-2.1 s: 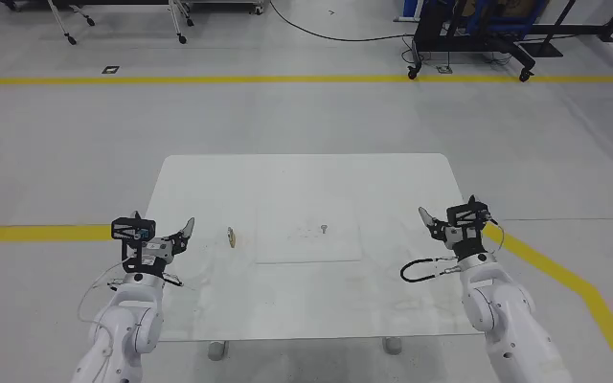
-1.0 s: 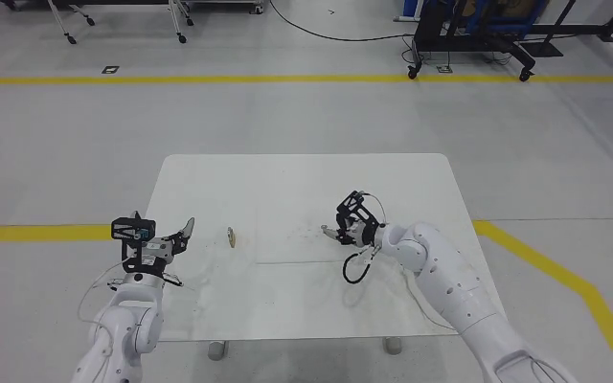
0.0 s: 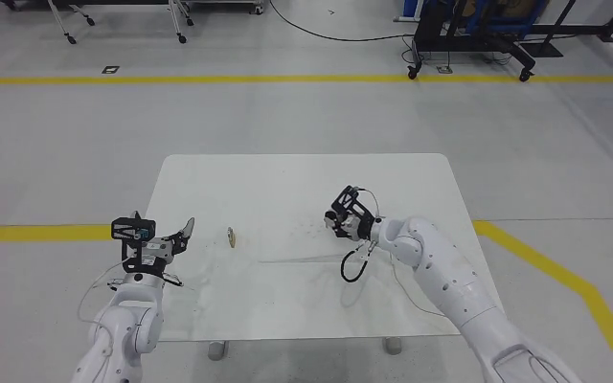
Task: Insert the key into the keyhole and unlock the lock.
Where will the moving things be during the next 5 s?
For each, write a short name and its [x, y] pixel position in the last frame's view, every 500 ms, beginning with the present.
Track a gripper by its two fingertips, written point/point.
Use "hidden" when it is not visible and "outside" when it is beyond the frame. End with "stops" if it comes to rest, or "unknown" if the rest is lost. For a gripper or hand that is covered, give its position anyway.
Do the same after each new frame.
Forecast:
small silver key: [326, 225] [326, 225] [326, 225] [325, 226] [333, 219] [327, 213] [308, 211] [290, 211] [283, 211] stops
robot's left gripper: [136, 214]/[198, 220] [136, 214]/[198, 220] [211, 204]/[265, 235] [268, 216]/[308, 250] [270, 215]/[308, 247] [264, 206]/[308, 235] [262, 208]/[262, 216] [279, 212]/[278, 218] [280, 210]/[278, 215] [281, 210]/[281, 210] [277, 207]/[277, 207]
robot's right gripper: [325, 219]/[325, 218] [328, 224]/[329, 223] [327, 222]/[327, 222] [326, 221]/[326, 221] [334, 214]/[334, 214] [340, 208]/[340, 208] [302, 207]/[302, 207] [294, 202]/[294, 202] [286, 204]/[286, 204] [284, 204]/[284, 204] [285, 210]/[285, 209]

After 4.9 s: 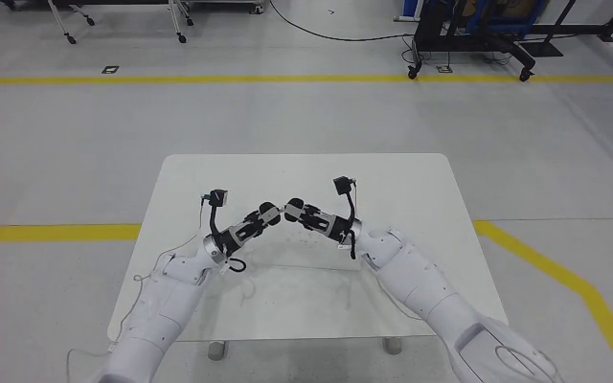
small silver key: [283, 210] [285, 214] [288, 219] [299, 211] [302, 209] [302, 209] [302, 209] [302, 209] [302, 209] [302, 209] [304, 203]
brass padlock: hidden hidden hidden [231, 237] [231, 237] [231, 237] [231, 237] [232, 237] [231, 236] [238, 230] [255, 219]
robot's left gripper: [278, 207]/[278, 207] [282, 211]/[282, 211] [285, 214]/[285, 214] [245, 199]/[260, 212] [208, 219]/[253, 234] [228, 226]/[234, 228] [236, 230]/[236, 230] [230, 228]/[244, 233] [230, 230]/[230, 230] [241, 223]/[242, 223] [254, 206]/[254, 206]
robot's right gripper: [284, 206]/[285, 206] [288, 215]/[290, 213] [287, 218]/[287, 218] [306, 208]/[306, 208] stops

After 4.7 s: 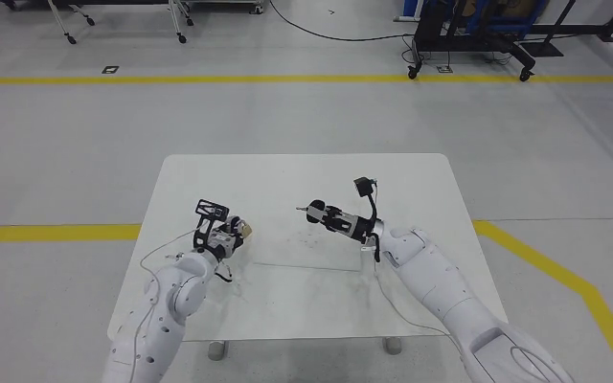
small silver key: [302, 209] [305, 200] [307, 192] [306, 191] [305, 190] [302, 190] [305, 190] stops
brass padlock: [242, 228] [264, 214] [281, 202] [279, 202] [278, 199] [281, 184] [287, 180] [294, 179] stops
robot's left gripper: [242, 222]/[243, 222] [269, 205]/[269, 204] [283, 195]/[283, 195] [286, 194]/[286, 194] [286, 194]/[286, 194] [285, 182]/[285, 182] [288, 168]/[288, 167] [294, 170]/[294, 170] [296, 172]/[296, 172] stops
robot's right gripper: [306, 208]/[306, 208] [307, 203]/[307, 203] [310, 192]/[310, 192] [309, 189]/[310, 189] [309, 189]/[310, 189] [308, 191]/[308, 191] [310, 190]/[310, 190] [311, 190]/[312, 190] [314, 189]/[314, 189] [313, 188]/[313, 189] [309, 190]/[309, 190]

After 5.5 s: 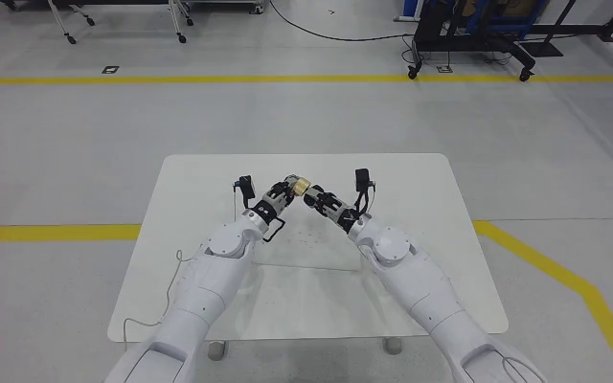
small silver key: [306, 190] [305, 186] [304, 188] [303, 191] [302, 192] [308, 189] [306, 191] [305, 195] [305, 197] [305, 200] [312, 211]
brass padlock: [299, 185] [296, 183] [295, 184] [295, 185] [294, 186] [297, 184] [297, 186] [297, 189] [298, 192] [300, 194] [307, 206]
robot's right gripper: [306, 190]/[306, 190] [308, 183]/[311, 197] [313, 182]/[313, 205] [310, 186]/[305, 200] [302, 193]/[302, 193] [313, 187]/[312, 188] [311, 189]/[310, 190] [313, 185]/[300, 203] [305, 191]/[299, 205] [304, 198]/[303, 200] [312, 195]/[311, 197]

